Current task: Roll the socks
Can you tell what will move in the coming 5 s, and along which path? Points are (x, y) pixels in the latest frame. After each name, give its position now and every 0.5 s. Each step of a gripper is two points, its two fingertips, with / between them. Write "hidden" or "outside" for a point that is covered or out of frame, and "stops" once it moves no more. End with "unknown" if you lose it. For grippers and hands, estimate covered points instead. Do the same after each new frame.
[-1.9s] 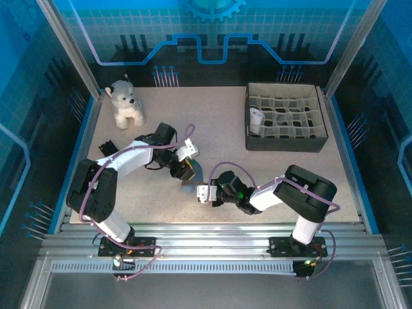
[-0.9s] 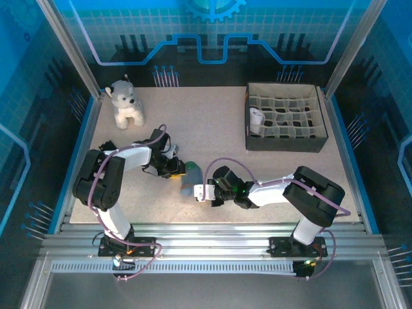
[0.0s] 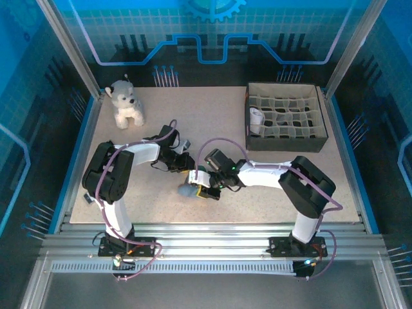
blue-grey and green socks: (192, 182) (192, 182) (191, 181) (191, 180) (191, 179) (192, 178) (192, 177) (193, 176) stops
robot's left gripper: (192, 169)/(194, 169) (190, 164)/(194, 164) (176, 150)/(182, 151) (172, 145)/(178, 149) (167, 149)/(184, 158) (186, 170)/(191, 183) (174, 164)/(186, 168) (177, 186)/(189, 186) (181, 182)/(191, 181) (184, 182)/(190, 181) (186, 180)/(191, 179)
robot's right gripper: (199, 194)/(199, 193) (199, 191)/(199, 191) (199, 191)/(199, 190) (199, 189)/(199, 188) (200, 188)/(200, 188) (200, 186)/(201, 186) (201, 186)/(201, 186) (202, 186)/(202, 185) (202, 186)/(202, 185) (201, 186)/(203, 184) (206, 183)/(210, 179)

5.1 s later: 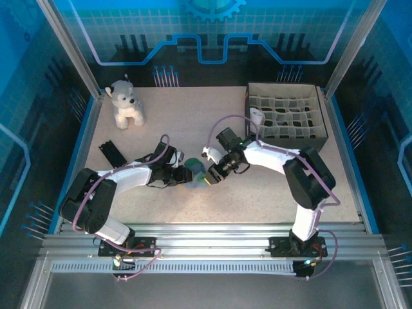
blue-grey and green socks: (195, 173) (195, 173) (195, 173) (195, 173) (195, 173) (195, 173) (196, 172) (198, 170) (199, 171) (203, 176) (201, 178)
robot's left gripper: (186, 180)/(191, 179) (187, 180)/(191, 179) (187, 180)/(191, 179) (185, 179)/(192, 179) (183, 165)/(188, 173) (188, 178)/(189, 190) (192, 179)/(191, 188) (193, 177)/(193, 177) (195, 179)/(195, 179) (196, 182)/(196, 182) (195, 185)/(195, 185)
robot's right gripper: (207, 181)/(211, 177) (203, 174)/(207, 170) (200, 177)/(204, 174) (199, 178)/(203, 176) (200, 178)/(204, 176) (200, 178)/(204, 176) (200, 178)/(204, 176) (203, 175)/(207, 173) (212, 172)/(217, 169) (212, 186)/(216, 176) (204, 191)/(206, 177)

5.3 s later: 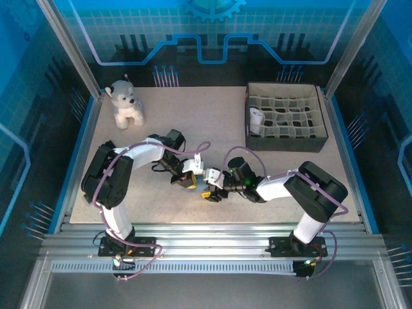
robot's left gripper: (195, 186)/(195, 186) (193, 186)/(193, 186) (190, 182)/(191, 186) (187, 166)/(191, 173) (184, 175)/(188, 180) (188, 176)/(191, 179) (190, 177)/(192, 179) stops
robot's right gripper: (203, 193)/(205, 178) (202, 190)/(203, 183) (200, 187)/(200, 185) (200, 184)/(200, 183) (199, 184)/(199, 184) (200, 183)/(201, 183) (202, 184)/(204, 182) (209, 174)/(216, 171) (209, 176)/(218, 176) (204, 184)/(212, 186) (199, 181)/(208, 184)

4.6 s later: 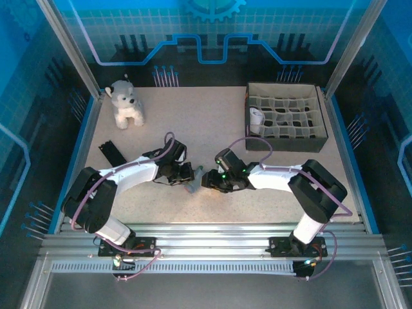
robot's right gripper: (203, 184)/(212, 187) (199, 181)/(207, 185) (198, 180)/(205, 184) (195, 179)/(202, 183) (194, 178)/(201, 181) (195, 178)/(202, 181) (197, 177)/(205, 179) (201, 178)/(209, 182) (197, 177)/(202, 181) (201, 177)/(201, 177) (208, 175)/(208, 175)

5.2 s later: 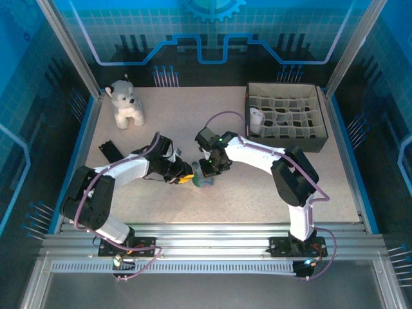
blue-grey and green socks: (202, 175) (203, 177) (203, 179) (204, 181) (205, 183) (206, 184) (206, 185) (206, 186) (206, 176) (222, 144) (249, 117)
robot's left gripper: (189, 178)/(193, 176) (195, 173)/(197, 169) (198, 176)/(201, 172) (196, 179)/(199, 176) (197, 181)/(200, 179) (197, 182)/(200, 179) (197, 182)/(200, 180) (196, 182)/(200, 180) (194, 175)/(198, 173) (187, 150)/(192, 148) (202, 139)/(207, 137)
robot's right gripper: (209, 175)/(209, 175) (208, 177)/(209, 177) (208, 179)/(210, 178) (202, 179)/(211, 176) (203, 179)/(213, 178) (203, 182)/(214, 183) (202, 188)/(212, 189) (204, 191)/(208, 191) (205, 187)/(208, 187) (212, 152)/(216, 151) (243, 128)/(246, 126)

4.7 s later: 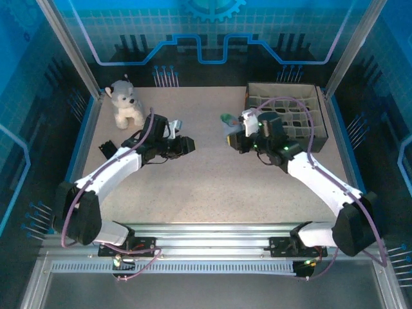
blue-grey and green socks: (232, 127) (261, 110) (279, 102) (281, 104) (284, 107) (286, 110) (289, 105) (288, 108) (284, 109) (281, 109) (283, 112)
robot's left gripper: (191, 149)/(195, 147) (219, 130)/(224, 128) (248, 125)/(254, 124) (246, 132)/(251, 131) stops
robot's right gripper: (229, 138)/(233, 136) (259, 116)/(263, 115) (275, 108)/(279, 107) (276, 109)/(280, 108) (279, 113)/(283, 113) (281, 116)/(285, 116) (284, 111)/(288, 111) (283, 117)/(286, 117) (279, 118)/(282, 118) (277, 117)/(281, 117) (276, 121)/(285, 122)

